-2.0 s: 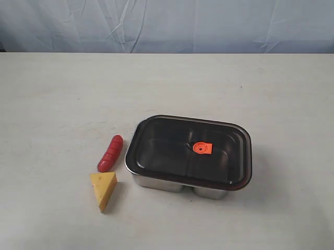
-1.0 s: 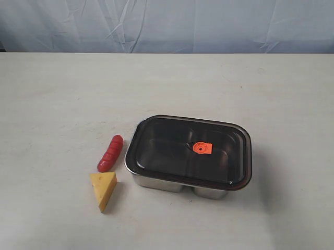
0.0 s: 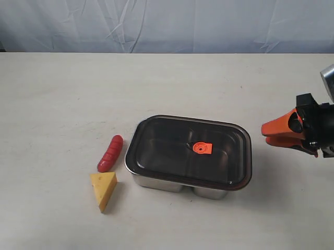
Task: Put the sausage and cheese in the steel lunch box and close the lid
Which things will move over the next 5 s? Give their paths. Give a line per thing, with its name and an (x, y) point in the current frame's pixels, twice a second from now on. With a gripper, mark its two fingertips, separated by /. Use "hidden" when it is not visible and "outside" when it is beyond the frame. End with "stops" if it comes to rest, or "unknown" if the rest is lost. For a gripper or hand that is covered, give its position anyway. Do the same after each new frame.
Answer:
dark transparent lid with orange valve: (189, 152) (189, 152) (189, 152) (189, 152) (188, 152) (189, 150) (195, 139) (225, 101) (295, 67) (305, 107) (298, 141)
robot's right gripper: (262, 130)/(269, 140) (248, 144)/(258, 158) (242, 147)/(251, 161) (232, 156)/(243, 169) (235, 162)/(240, 168) (235, 159)/(240, 165) (237, 141)/(240, 146) (247, 92)/(250, 96) (329, 61)/outside outside (316, 167)/(318, 157)

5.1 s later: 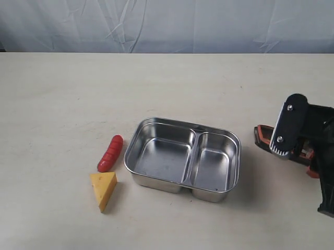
dark transparent lid with orange valve: (296, 147) (291, 156) (286, 165) (283, 170) stops
robot's left gripper: outside outside outside outside outside outside outside (63, 100)/(63, 100) (88, 135)/(109, 139) (104, 137)/(124, 145) (108, 154)/(121, 158)
robot's right gripper: (313, 176)/(315, 165) (306, 191)/(308, 179) (305, 201)/(309, 178) (275, 135)/(275, 135) (262, 114)/(262, 114) (274, 120)/(275, 120) (276, 121)/(276, 121) (286, 131)/(286, 131) (290, 135)/(290, 135) (293, 136)/(293, 136) (294, 136)/(294, 136)

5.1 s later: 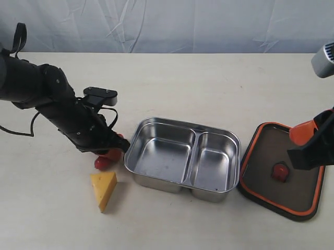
red sausage: (110, 152) (112, 110) (140, 130) (167, 149) (173, 153) stops
yellow cheese wedge: (104, 190) (104, 190) (104, 190) (104, 190) (104, 190) (104, 190) (104, 190) (104, 190) (104, 190) (104, 190) (97, 181)
robot's left gripper: (109, 153)/(122, 157) (112, 113)/(125, 116) (155, 118)/(168, 124) (137, 134)/(156, 145) (84, 160)/(107, 169) (86, 185)/(111, 188) (97, 181)/(122, 182) (93, 185)/(121, 186) (85, 182)/(122, 181) (92, 191)/(120, 190) (82, 188)/(107, 190)
robot's right gripper: (294, 136)/(294, 136) (295, 138)/(295, 138) (296, 140)/(296, 140) (300, 143)/(300, 143) stops

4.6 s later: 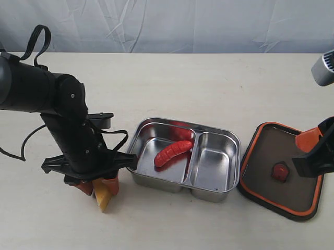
dark transparent lid with orange valve: (283, 170) (283, 170) (283, 170) (283, 170) (283, 170) (283, 170) (283, 170) (283, 170) (283, 170) (285, 172) (296, 166)
yellow cheese wedge: (104, 191) (95, 178) (108, 166) (154, 154) (200, 142) (213, 152) (216, 162) stops
robot's left gripper: (93, 192)/(118, 191) (79, 184)/(104, 186) (82, 159)/(108, 160) (144, 124)/(168, 124) (187, 133)/(211, 135) (200, 140)/(227, 144) (201, 151)/(203, 151) (178, 133)/(179, 133) (153, 119)/(154, 119) (136, 118)/(136, 118) (145, 113)/(155, 120)
robot's right gripper: (301, 143)/(301, 143) (301, 144)/(301, 144) (302, 148)/(303, 147) (329, 133)/(329, 133) outside outside outside outside (319, 155)/outside (315, 170)/(332, 173) (329, 164)/outside

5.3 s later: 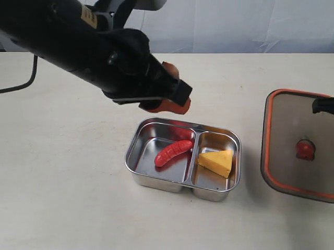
dark transparent lid with orange valve: (305, 146) (284, 96) (264, 95) (251, 93) (233, 87) (198, 78) (159, 78) (161, 89) (171, 115) (178, 128) (177, 134)
robot's left gripper: (161, 97)/(187, 107) (171, 76)/(192, 68) (206, 65)/(229, 57) (227, 87)/(240, 85) (220, 85)/(227, 85) (191, 73)/(197, 75) (156, 72)/(160, 79) (171, 85)/(172, 94) (184, 108)/(182, 116) (190, 119)/(189, 127) (186, 132)/(185, 140)
robot's right gripper: outside (323, 89)/(330, 91) (301, 84)/(308, 86) (285, 83)/(291, 84) (285, 82)/(293, 83) (312, 73)/outside outside outside outside stops

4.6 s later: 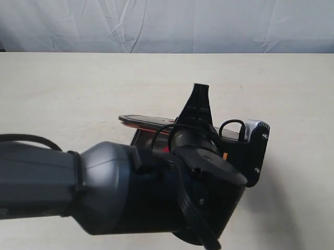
dark transparent lid with orange valve: (180, 130) (176, 135) (173, 141) (172, 150) (172, 156) (174, 157) (175, 159) (176, 161) (176, 161) hidden (176, 161)
yellow cheese wedge: (216, 162) hidden hidden hidden (216, 166) hidden hidden hidden hidden hidden (214, 175)
robot's left gripper: (191, 121)/(189, 129) (185, 132)/(183, 140) (183, 141)/(182, 149) (181, 150)/(179, 175) (176, 149)/(173, 179) (164, 149)/(160, 180) (164, 158)/(162, 191) (161, 158)/(158, 191) (160, 155)/(160, 190) (141, 139)/(157, 170) (108, 103)/(133, 102)

